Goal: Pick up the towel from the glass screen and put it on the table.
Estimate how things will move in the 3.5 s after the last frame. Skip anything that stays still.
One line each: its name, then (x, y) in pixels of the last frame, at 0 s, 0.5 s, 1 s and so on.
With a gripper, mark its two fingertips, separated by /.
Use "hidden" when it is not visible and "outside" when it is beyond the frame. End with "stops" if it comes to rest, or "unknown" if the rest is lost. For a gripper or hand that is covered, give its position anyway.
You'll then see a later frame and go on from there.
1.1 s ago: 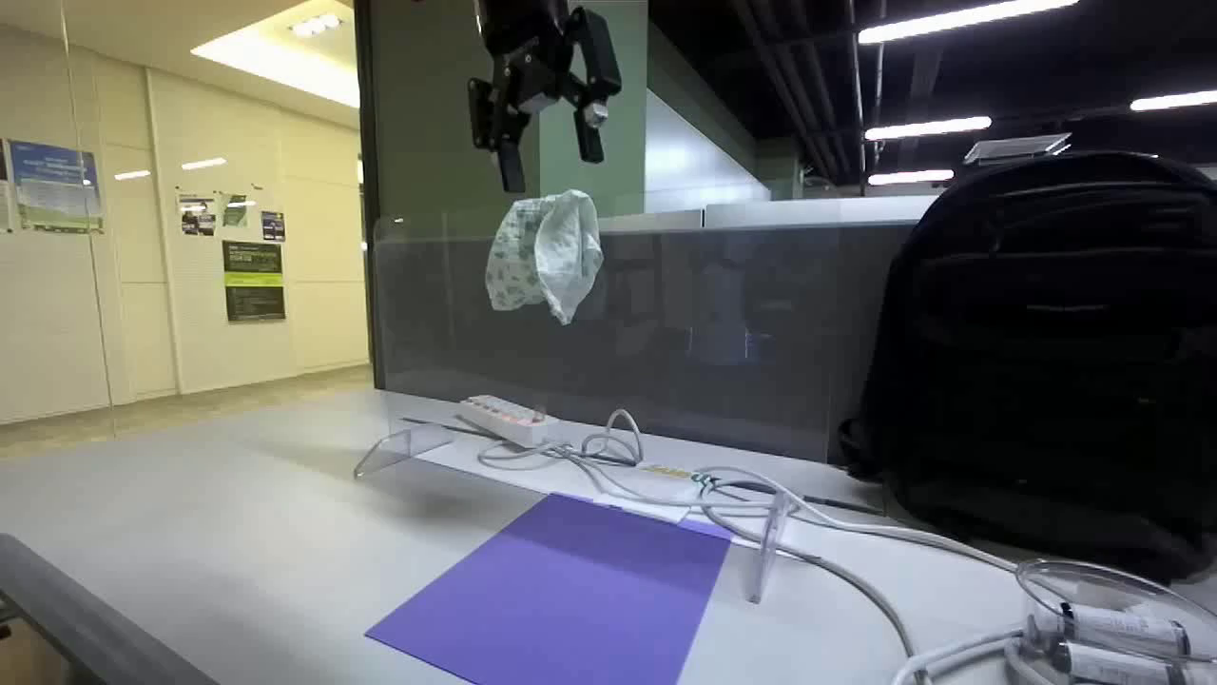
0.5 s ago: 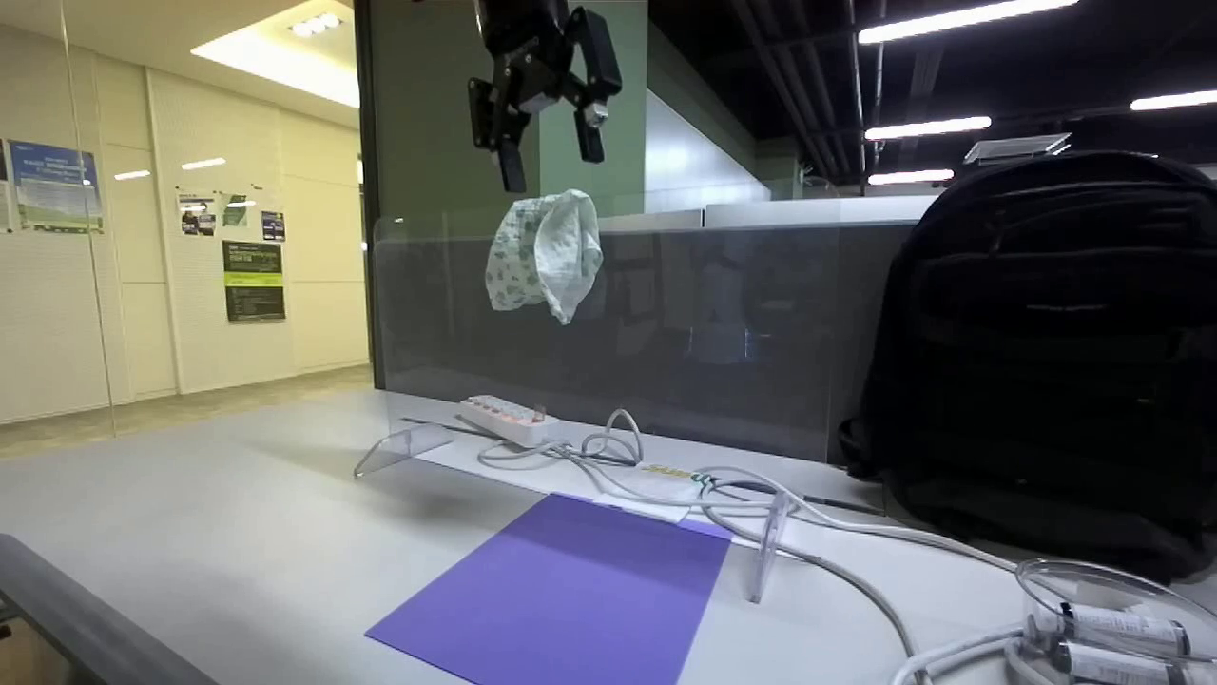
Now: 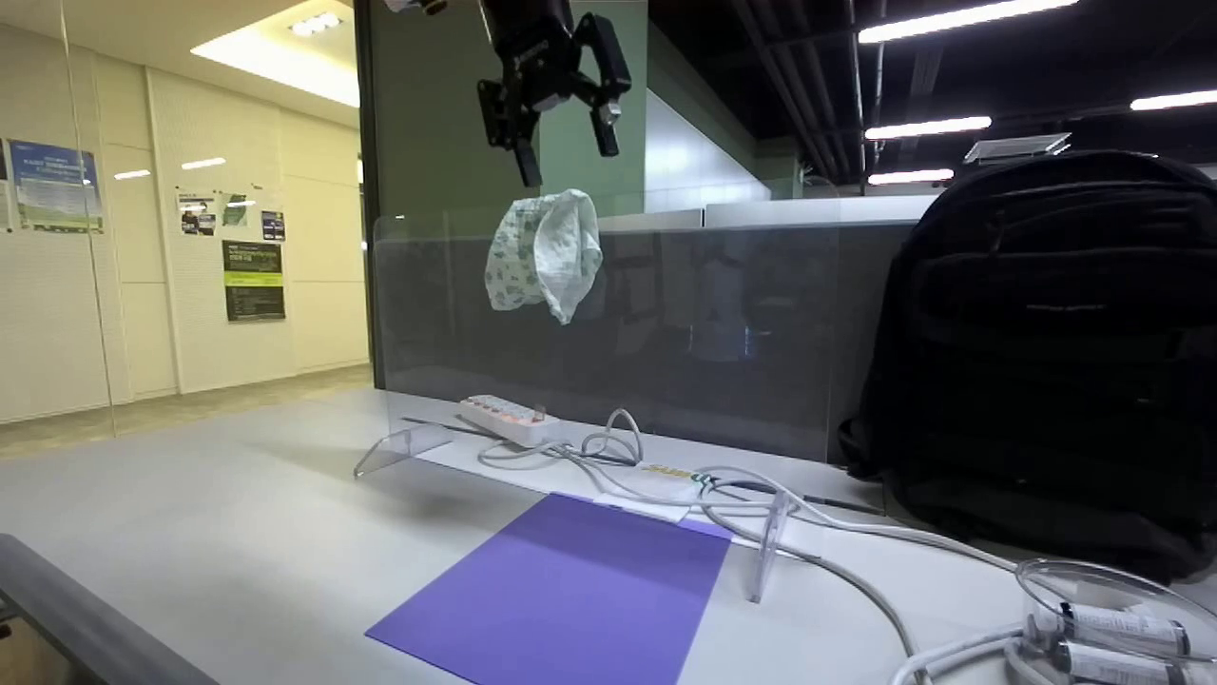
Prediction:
white patterned towel: (544, 255) (544, 255) (544, 255) (544, 255) (544, 261) (536, 307) (527, 489) (522, 562)
black robot gripper: (532, 185)/(610, 154) (531, 199)/(603, 176) (529, 215)/(588, 205) (536, 223)/(562, 220) (534, 234)/(544, 232) (500, 281)/(511, 279) (498, 322)/(510, 320) (493, 323)/(537, 313)

